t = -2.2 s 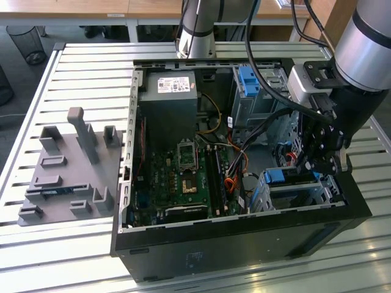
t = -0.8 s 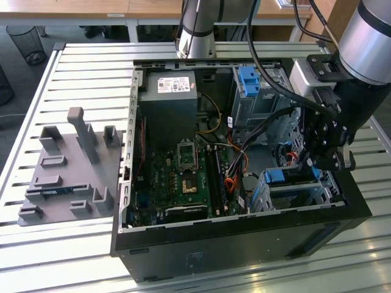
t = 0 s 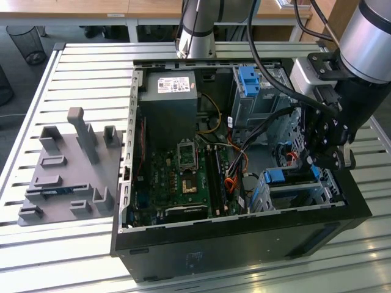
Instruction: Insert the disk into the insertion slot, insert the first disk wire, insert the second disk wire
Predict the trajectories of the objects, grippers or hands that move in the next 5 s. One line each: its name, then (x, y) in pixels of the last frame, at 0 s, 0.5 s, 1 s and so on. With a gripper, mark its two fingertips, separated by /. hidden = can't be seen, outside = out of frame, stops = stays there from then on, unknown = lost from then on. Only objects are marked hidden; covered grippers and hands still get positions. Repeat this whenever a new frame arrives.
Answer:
gripper: (309, 158)/(309, 158) (309, 158)/(310, 158) (310, 157)/(310, 157) (310, 156)/(311, 156) (311, 154)/(311, 155) (309, 154)/(309, 154) (299, 156)/(299, 156) (298, 153)/(298, 154) (296, 149)/(296, 149) (292, 144)/(292, 145) (289, 143)/(290, 143)

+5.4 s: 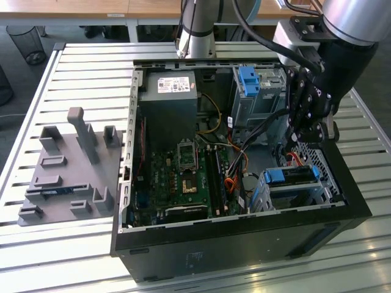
gripper: (289, 142)/(289, 143) (287, 140)/(290, 144) (286, 139)/(290, 146) (285, 140)/(290, 147) (285, 142)/(290, 148) (286, 145)/(290, 152) (287, 149)/(289, 152) (288, 152)/(290, 154) (289, 154)/(291, 156) (289, 155)/(293, 160) (290, 156)/(292, 160)

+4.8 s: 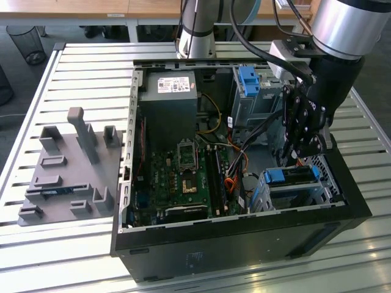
gripper: (289, 155)/(293, 161) (291, 157)/(292, 159) (291, 158)/(292, 159) (292, 159)/(293, 161) (293, 159)/(294, 160) (293, 160)/(295, 162) (294, 161)/(295, 163) stops

